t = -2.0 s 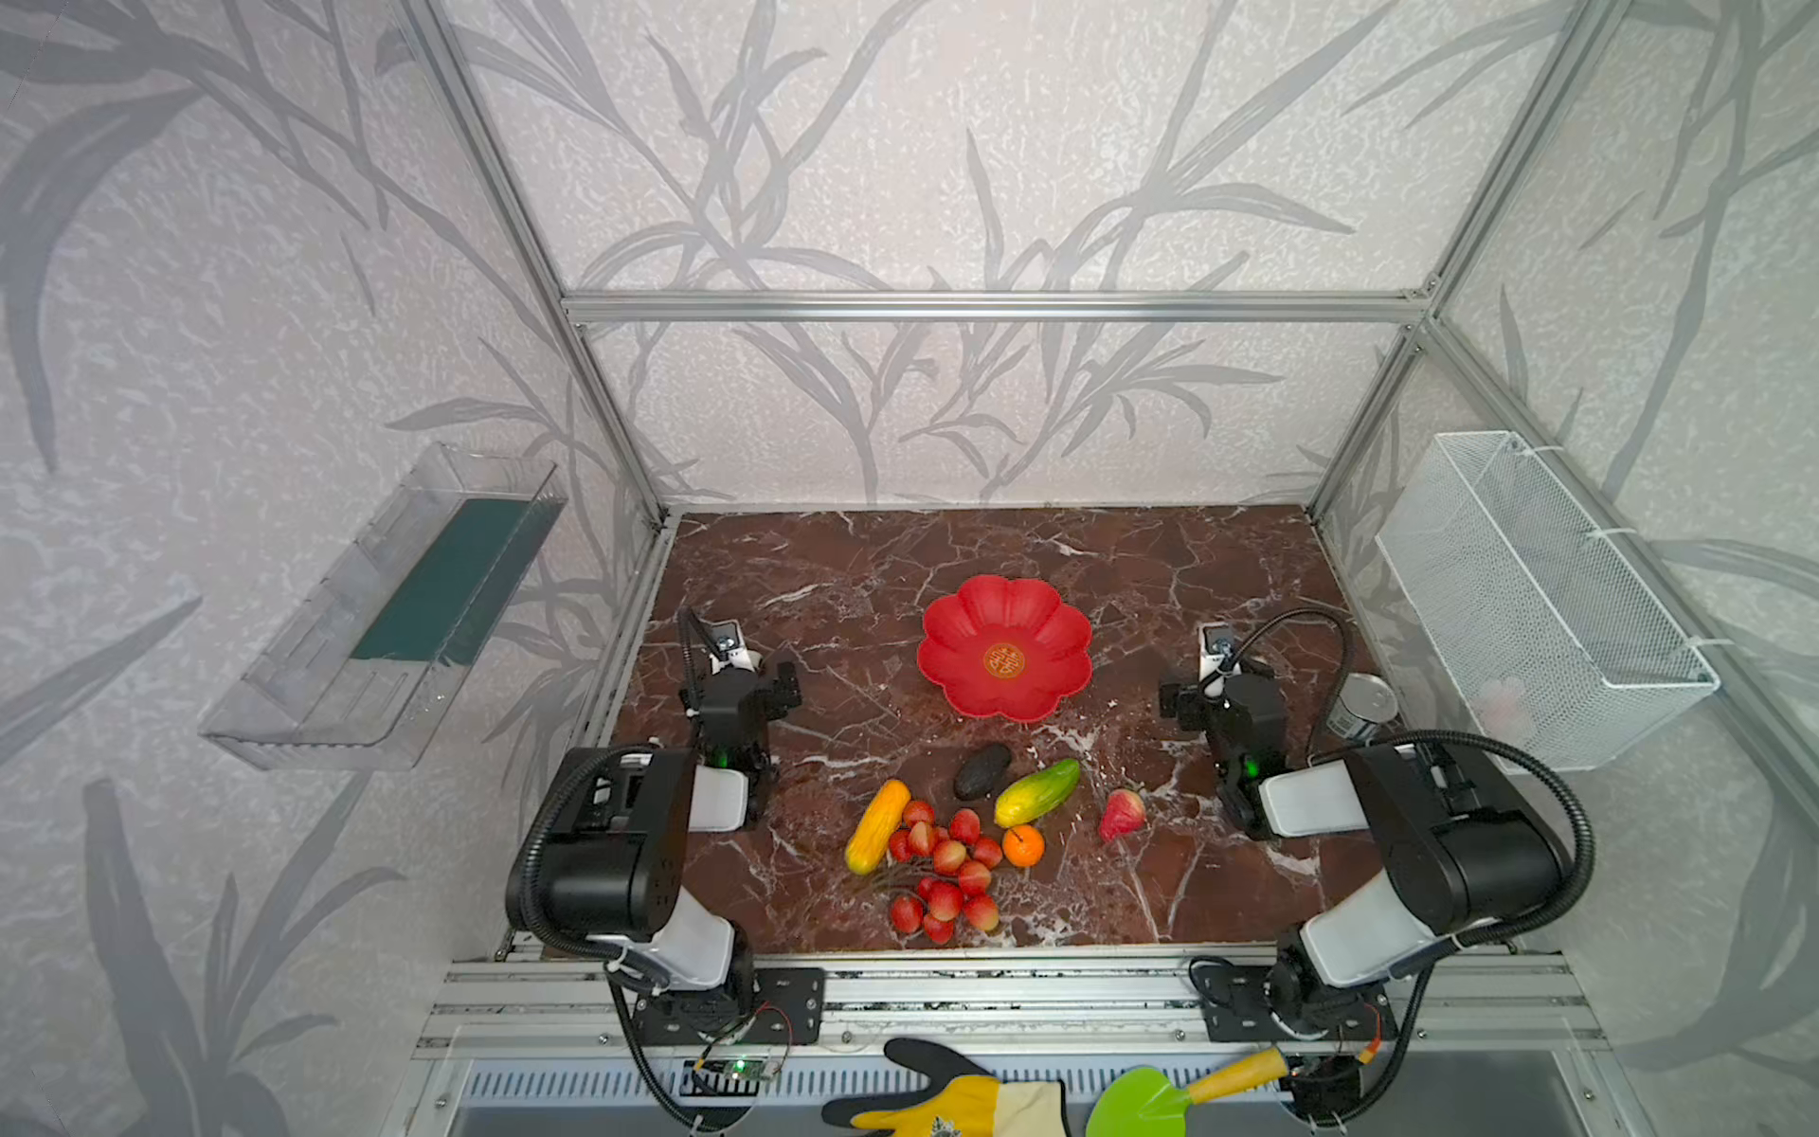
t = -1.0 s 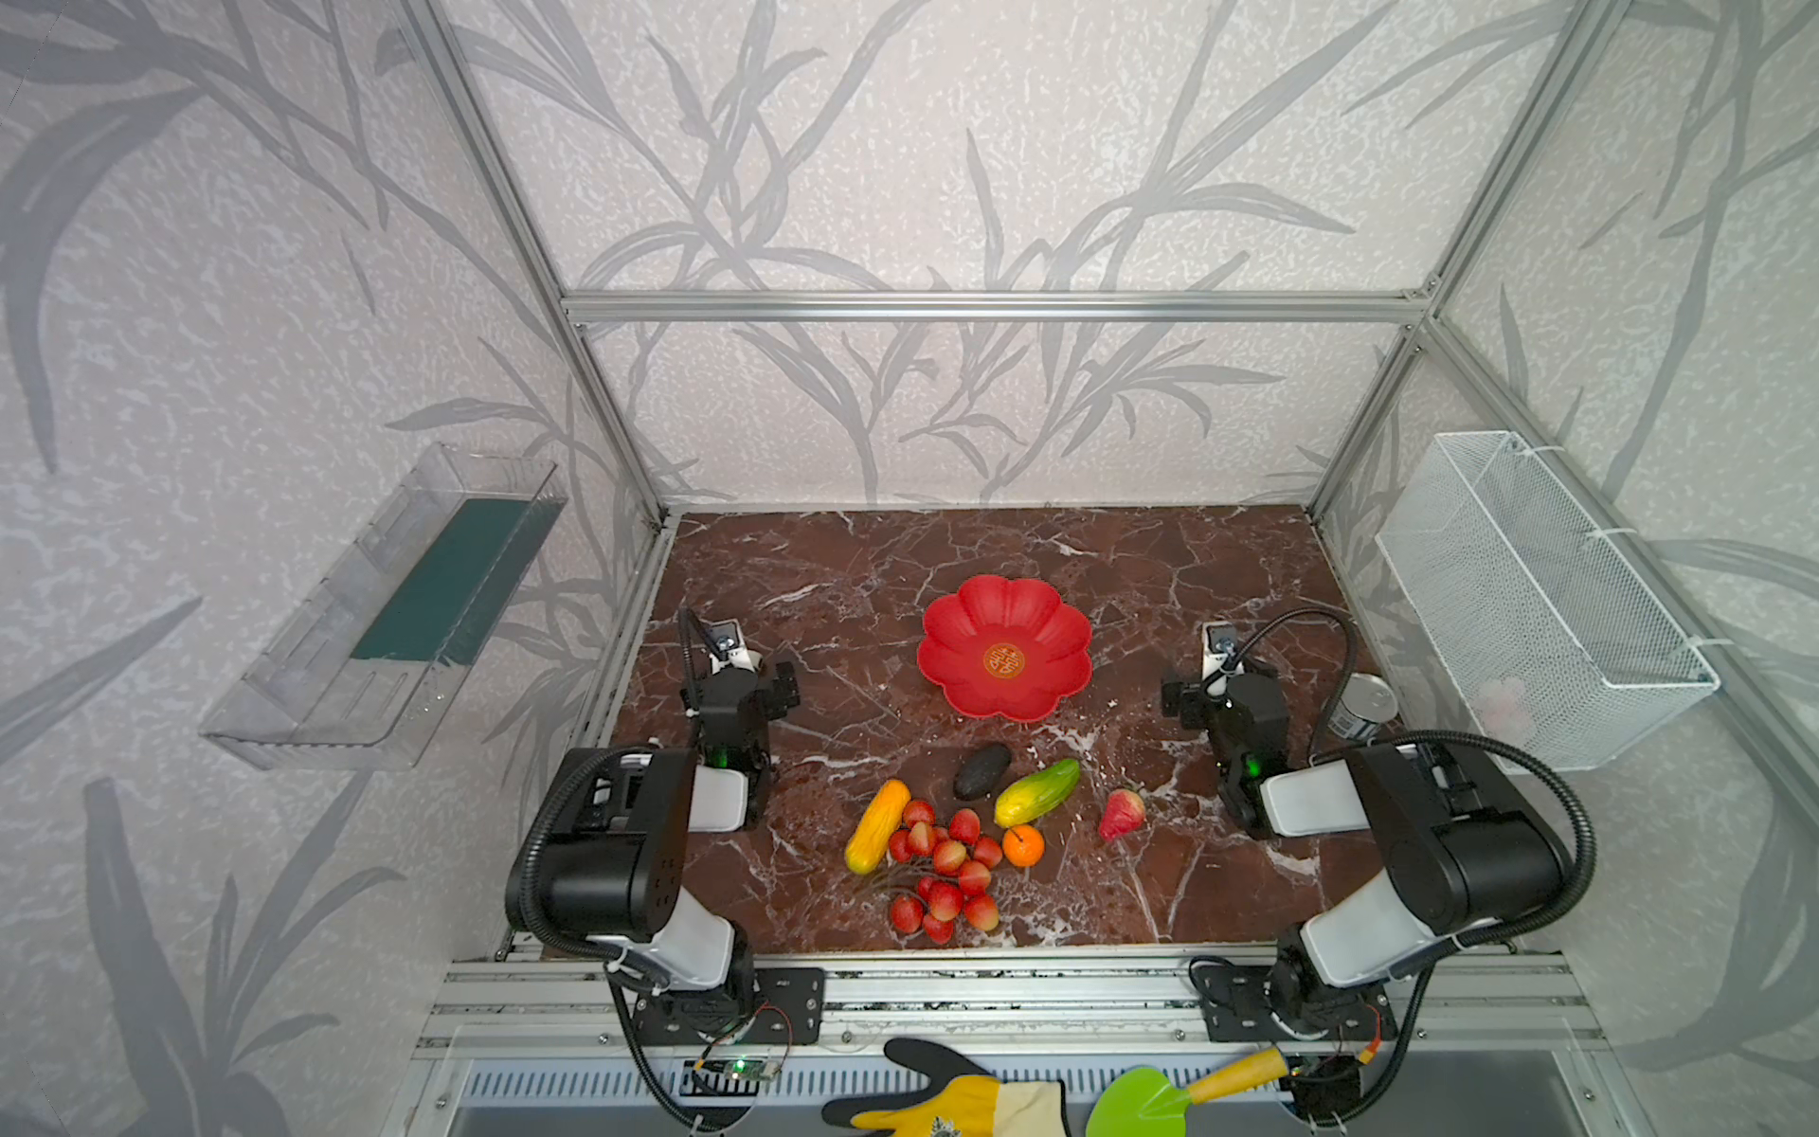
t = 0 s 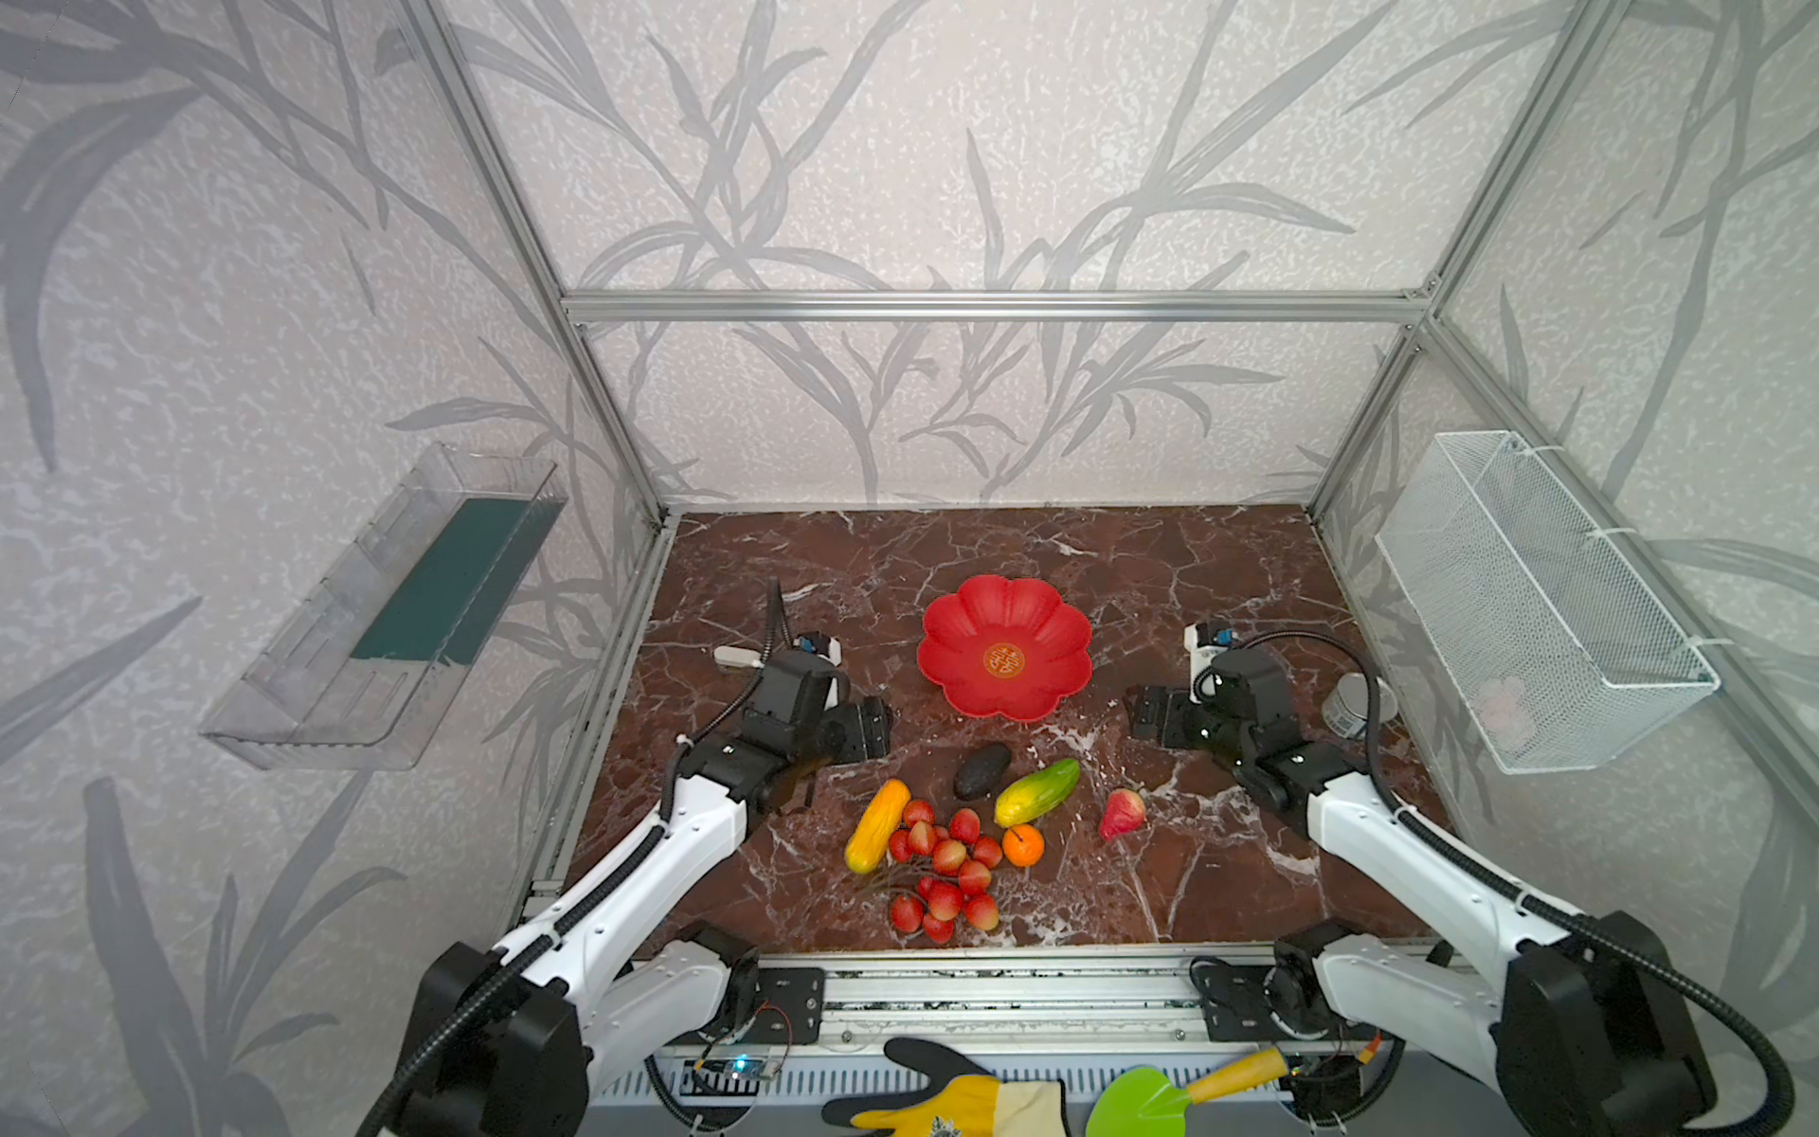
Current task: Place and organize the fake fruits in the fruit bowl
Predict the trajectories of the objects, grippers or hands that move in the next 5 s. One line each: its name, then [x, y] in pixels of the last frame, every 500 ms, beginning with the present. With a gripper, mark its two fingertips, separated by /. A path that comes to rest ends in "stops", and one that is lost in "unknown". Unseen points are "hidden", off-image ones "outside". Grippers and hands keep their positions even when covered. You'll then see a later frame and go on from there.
long yellow-orange fruit: [878, 824] [878, 824] [878, 819] [938, 668] [1002, 626] [1007, 642] stops
red-pink apple: [1123, 813] [1123, 813] [1123, 813] [1123, 813] [1123, 813] [1122, 812] [1111, 794] [1066, 715] [1043, 673] stops
robot's left gripper: [830, 722]/[889, 715] [848, 809]/[906, 802] [863, 817]/[892, 812] [927, 664]/[957, 667] [999, 616]/[1024, 620] [993, 631]/[1038, 635] [956, 561]/[1013, 569] [851, 687]/[913, 691] [833, 715]/[896, 720] [868, 730]/[925, 738] [929, 748]/[978, 761]
robot's right gripper: [1125, 693]/[1190, 699] [1114, 705]/[1179, 712] [1112, 715]/[1176, 721] [1102, 739]/[1167, 740] [1103, 778]/[1166, 781] [1087, 794]/[1147, 799] [1092, 796]/[1129, 798] [1051, 692]/[1083, 688] [1015, 654]/[1049, 650] [1013, 645]/[1065, 642] [1077, 684]/[1142, 677]

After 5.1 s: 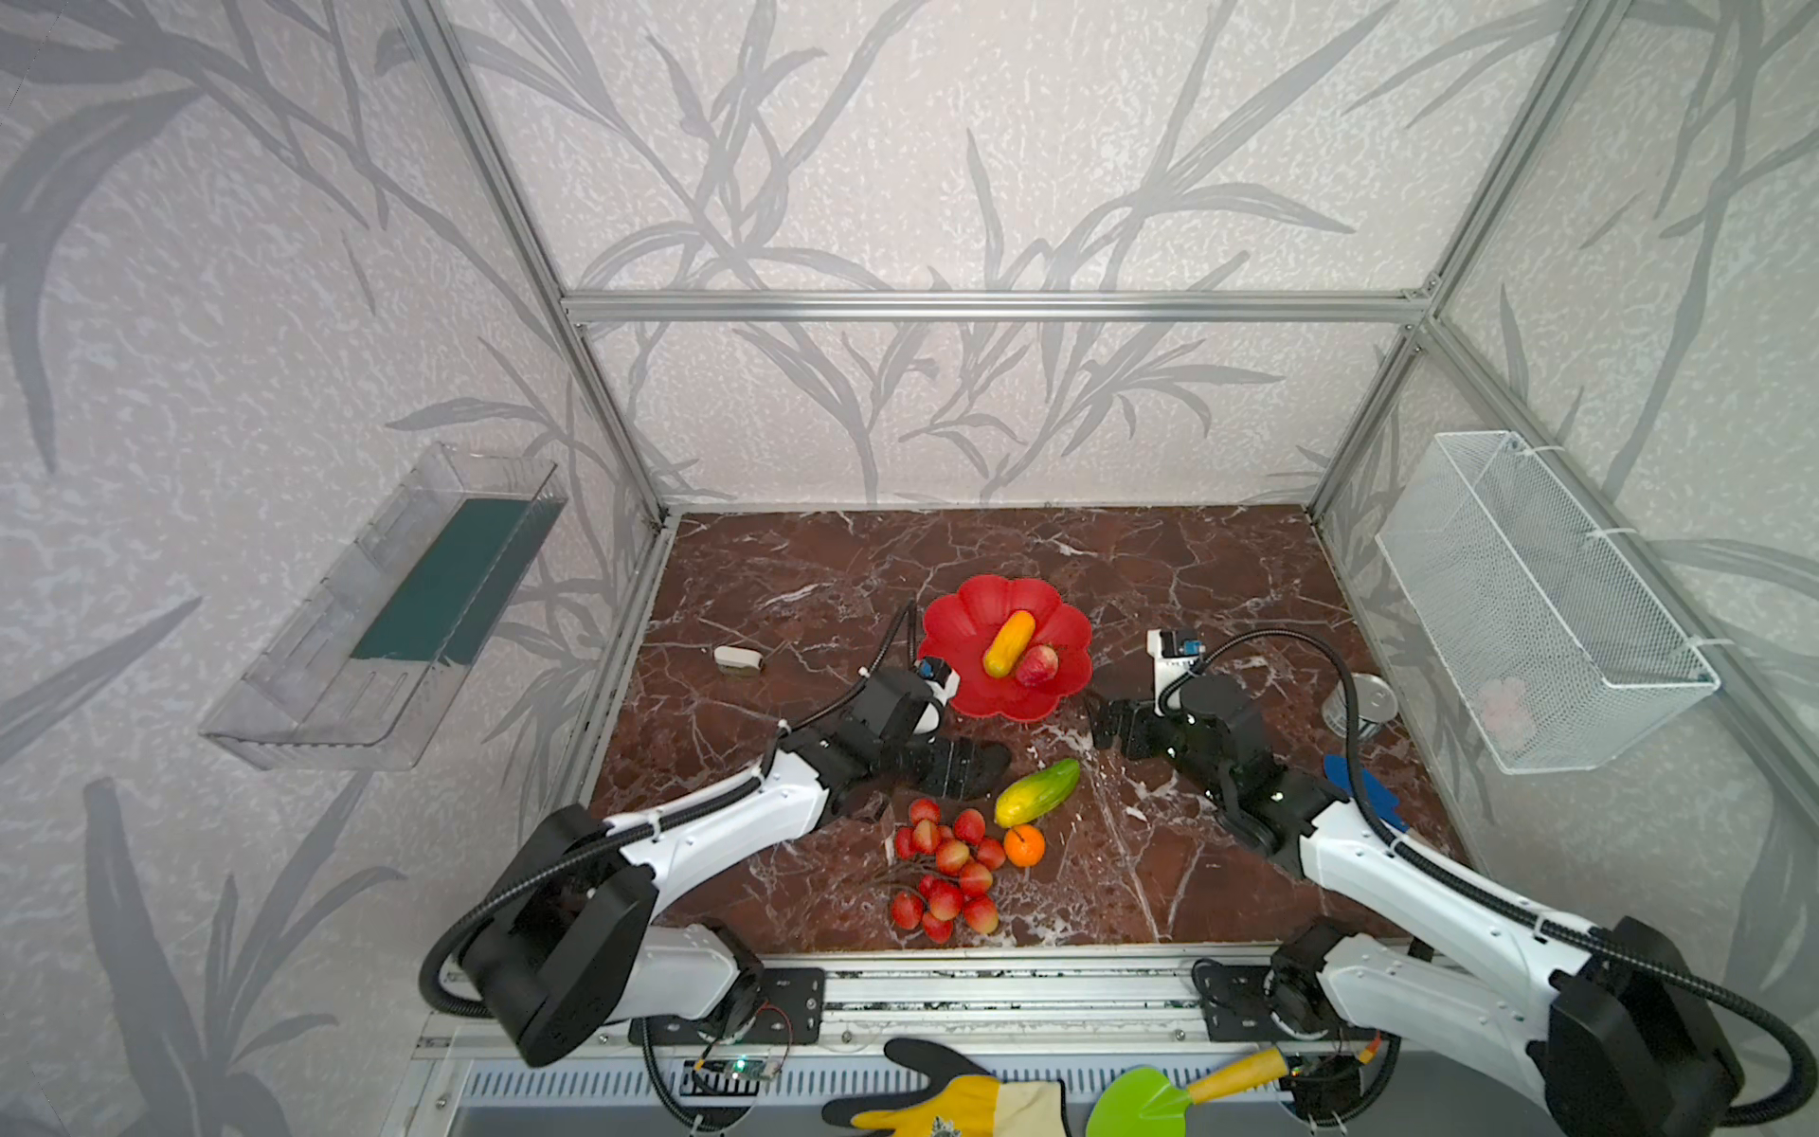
dark avocado: [981, 770] [978, 769] [961, 747] [939, 692] [956, 671] [969, 655] stops
green-yellow mango: [1037, 793] [1037, 793] [1037, 793] [1037, 793] [1037, 793] [1037, 793] [1035, 793] [1030, 794] [1032, 783] [1058, 716] [1023, 664]
robot's left gripper: [937, 749]/[986, 764] [962, 755]/[1000, 770] [942, 748]/[969, 758] [936, 649]/[963, 657] [960, 626]/[983, 630] [955, 634]/[995, 638] [901, 594]/[955, 598] [831, 644]/[894, 643] [805, 654]/[872, 650] [803, 666]/[870, 660] [792, 667]/[859, 660]
robot's right gripper: [1084, 691]/[1150, 684] [1090, 696]/[1157, 690] [1093, 695]/[1160, 689] [1088, 702]/[1153, 696] [1096, 716]/[1162, 712] [1084, 731]/[1147, 730] [1037, 778]/[1098, 779] [1015, 769]/[1073, 783] [1027, 755]/[1052, 765] [1060, 668]/[1089, 666] [1003, 623]/[1028, 607]

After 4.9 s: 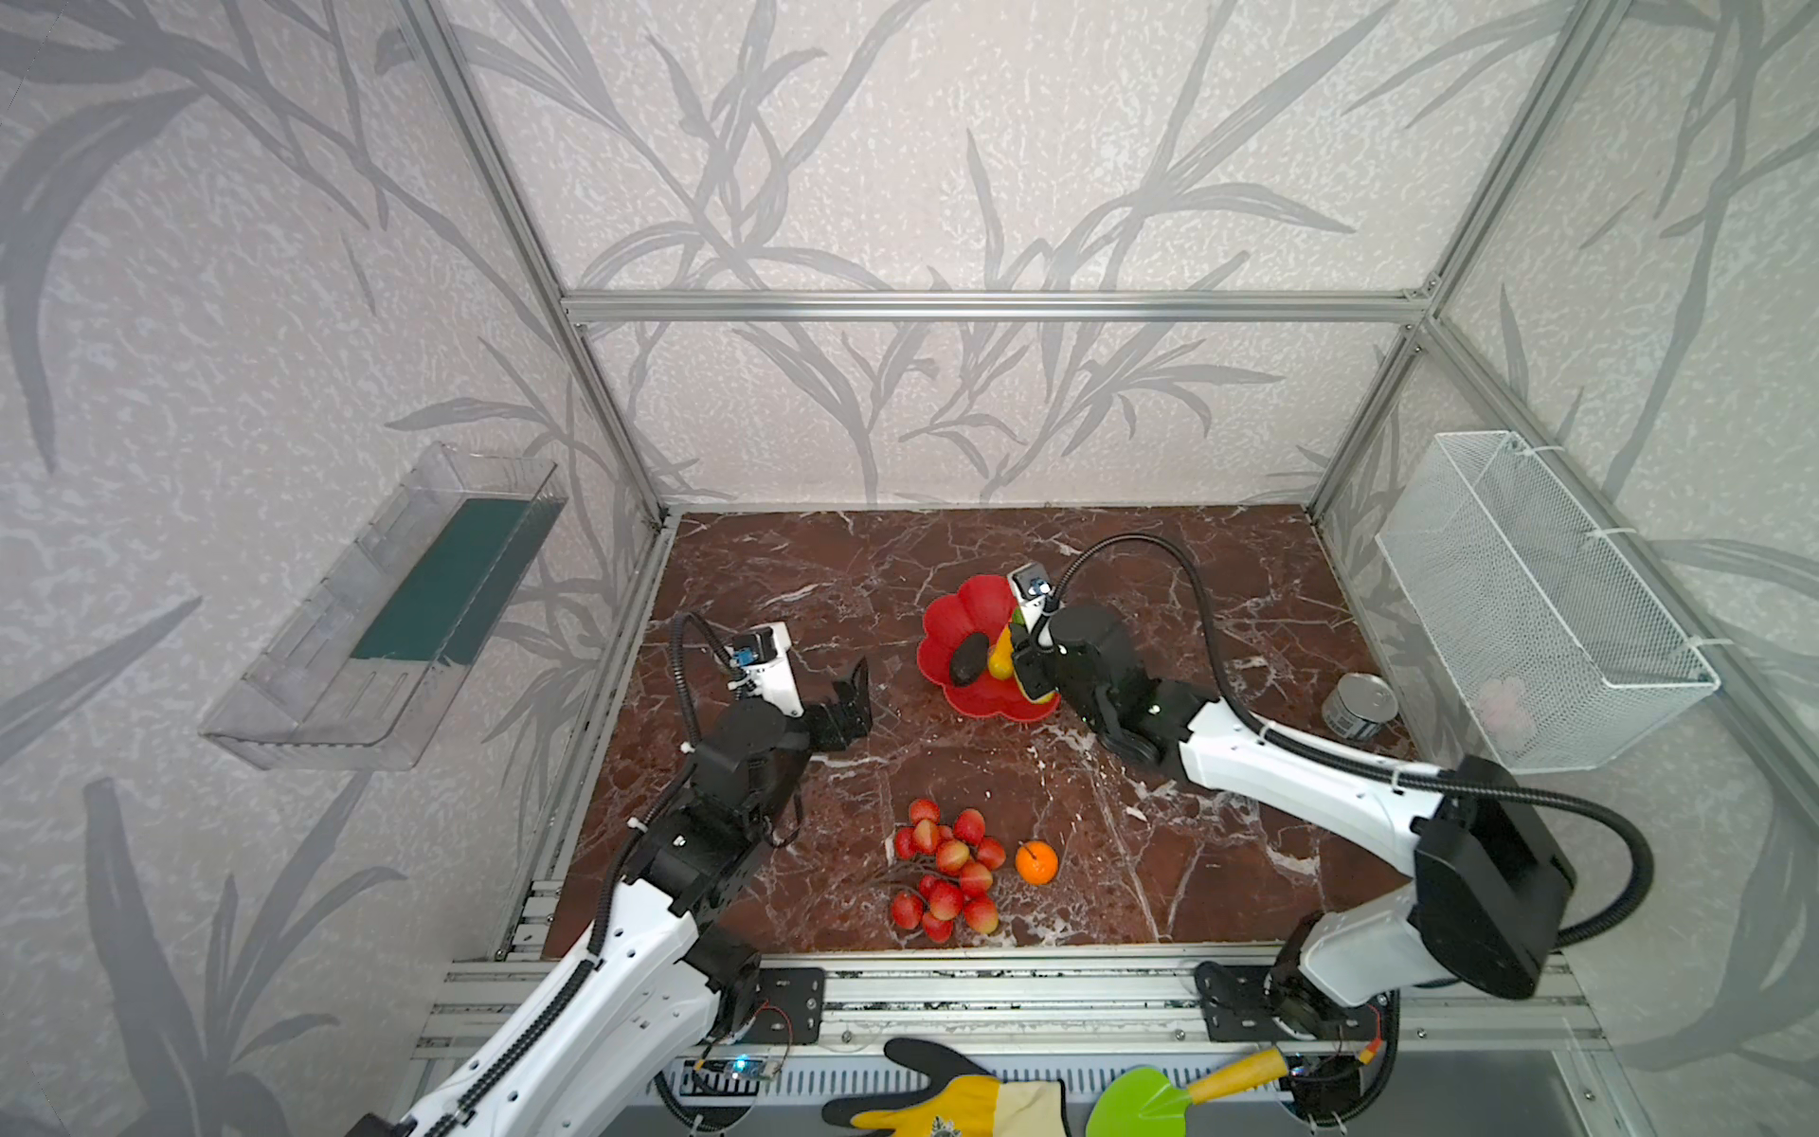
green-yellow mango: [1029, 659] [998, 682] stops
small orange: [1037, 861] [1037, 861] [1037, 861] [1037, 861] hidden hidden [1015, 901] [1015, 901] [1015, 901] [1034, 856] [1074, 742]
robot's left gripper: [796, 667]/[863, 660] [782, 678]/[850, 669] [779, 682]/[847, 673] [789, 682]/[855, 671] [789, 690]/[851, 673] [787, 689]/[848, 671] [785, 695]/[845, 676] stops
robot's right gripper: [1012, 624]/[1039, 610] [974, 648]/[1002, 619] [974, 638]/[1028, 601] [1028, 806]/[1083, 774] [1005, 862]/[1059, 832] [1013, 854]/[1042, 839] [1040, 748]/[1074, 738] [1019, 902]/[1062, 868] [1000, 916]/[1042, 883] [1002, 902]/[1023, 885] [1065, 742]/[1089, 734]

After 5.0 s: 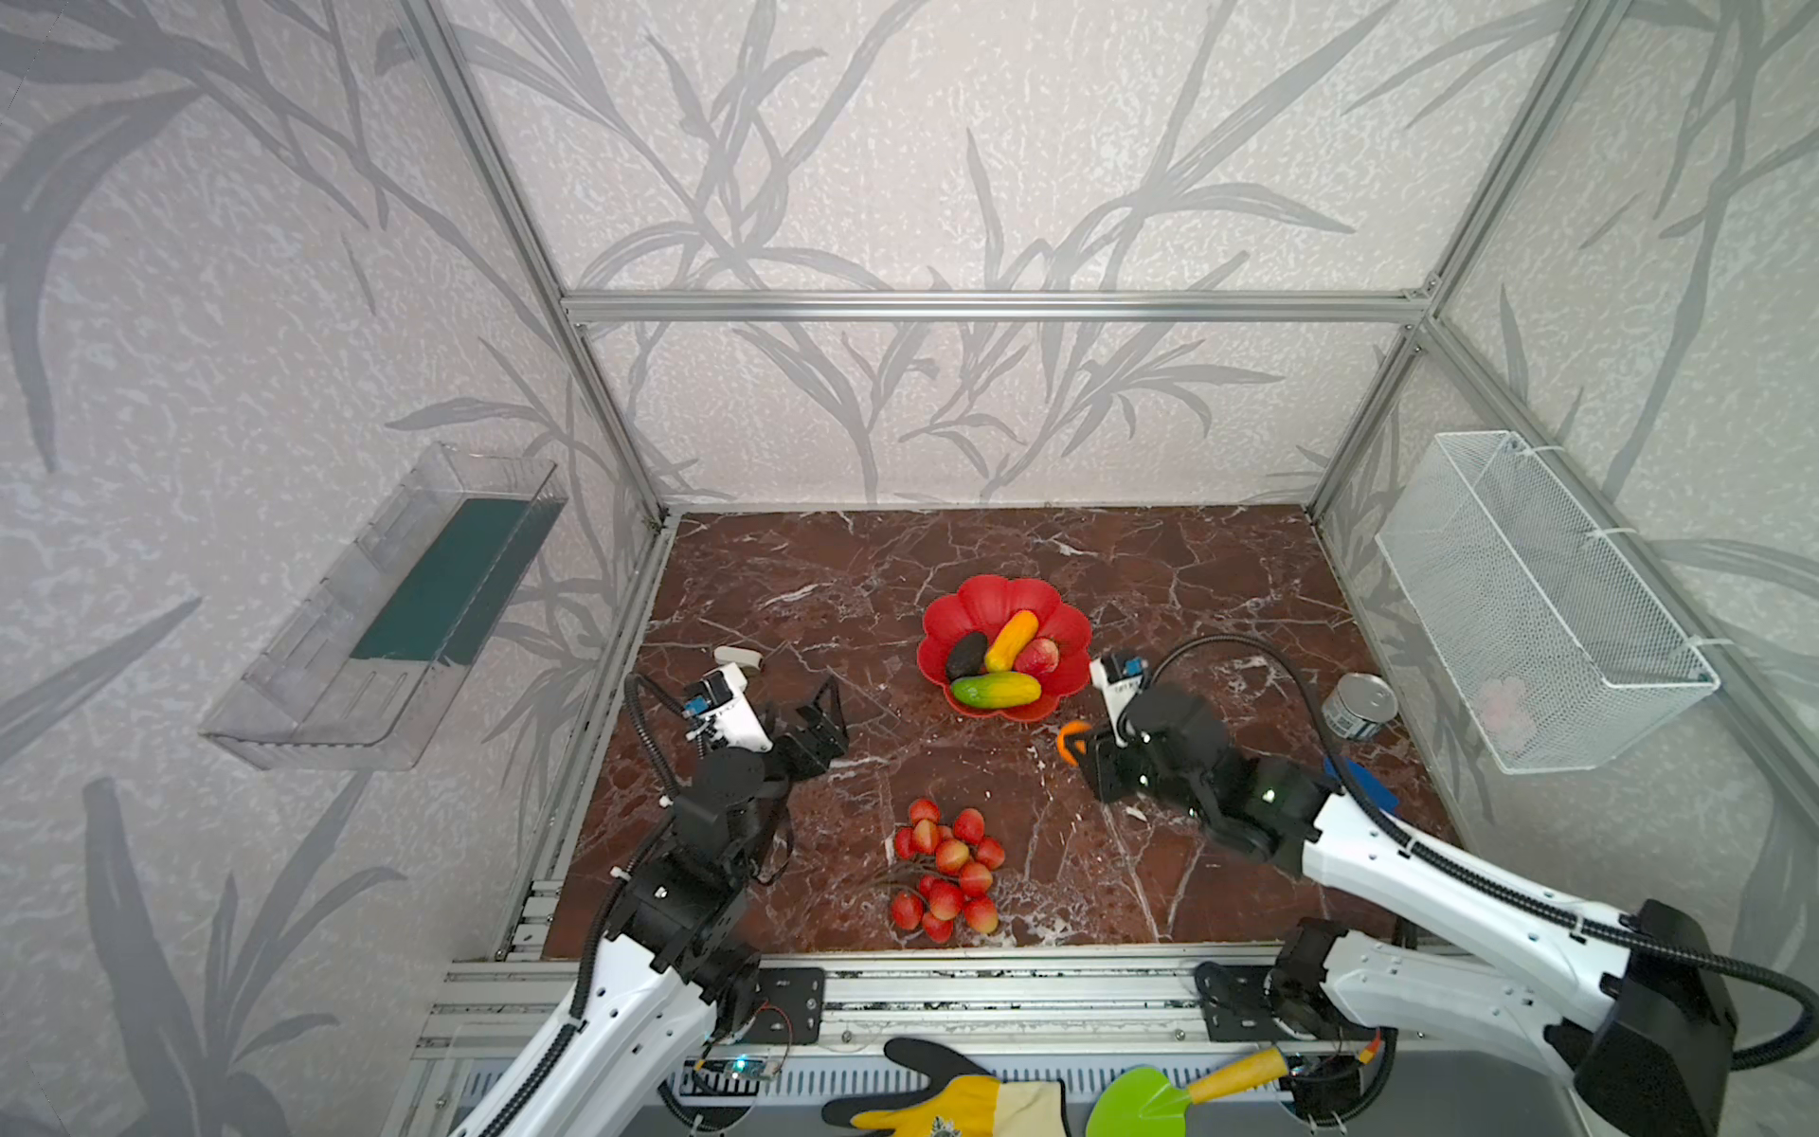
small orange: [1074, 742] [1057, 625] stops
bunch of red lychees: [946, 870] [946, 870] [946, 870] [946, 870] [946, 870] [950, 867] [958, 856] [978, 810] [1037, 685] [1021, 634] [1010, 630]
robot's left gripper: [774, 701]/[833, 680] [779, 740]/[837, 721] [799, 779]/[855, 761] [848, 843]/[885, 825] [862, 889]/[898, 869] [897, 873]/[922, 859] [926, 840]/[933, 836] [958, 790]/[962, 788] [1013, 661]/[1017, 660] [1005, 609]/[1006, 608] [966, 621]/[999, 602]
robot's right gripper: [1065, 742]/[1089, 734] [1043, 618]/[1064, 615] [1029, 609]/[1065, 604] [1045, 610]/[1097, 603] [1065, 645]/[1120, 635] [1074, 660]/[1131, 650] [1080, 674]/[1138, 665] [1084, 679]/[1143, 670] [1101, 677]/[1165, 667] [1126, 692]/[1193, 683] [1126, 698]/[1194, 688]

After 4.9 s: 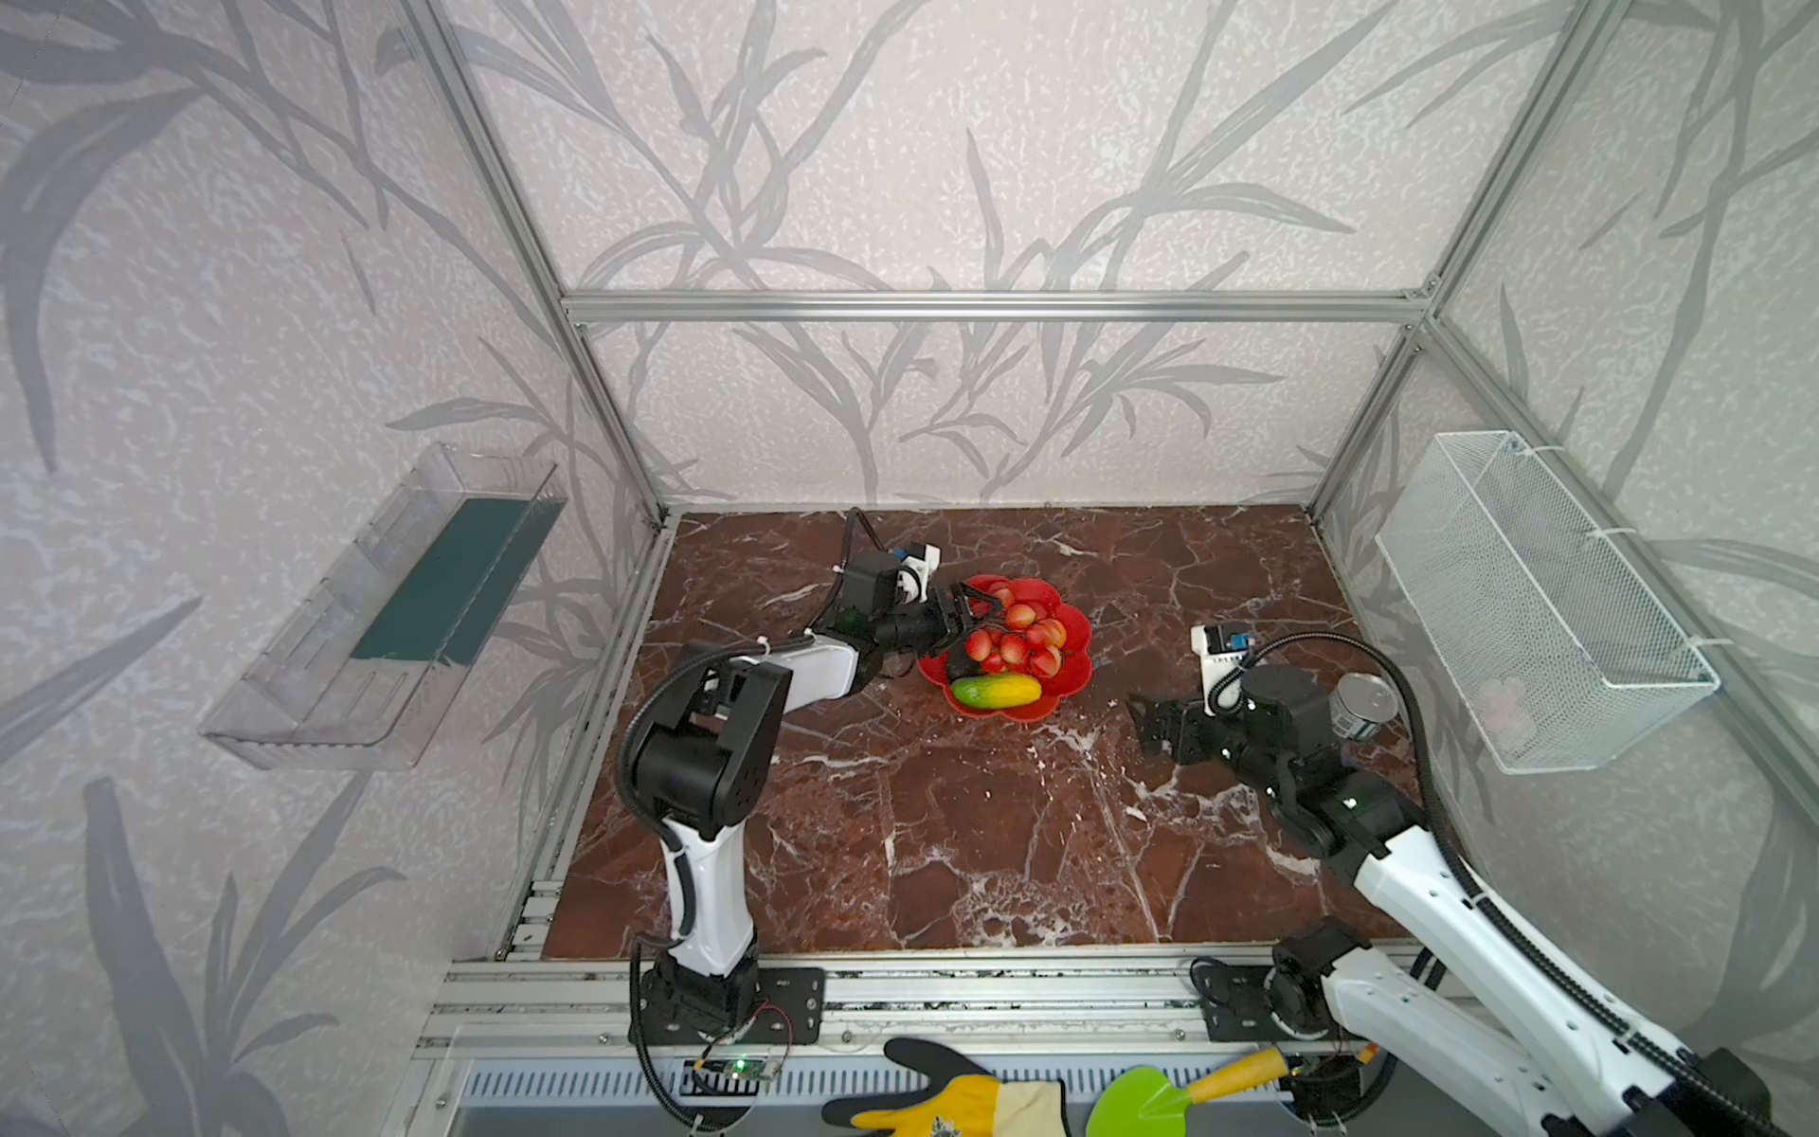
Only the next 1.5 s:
robot's left gripper: [974, 622]/[1000, 604] [863, 581]/[922, 577] [707, 697]/[783, 684] [700, 680]/[770, 665]
robot's right gripper: [1127, 697]/[1195, 688] [1145, 695]/[1218, 685] [1167, 678]/[1240, 671] [1157, 672]/[1227, 661]

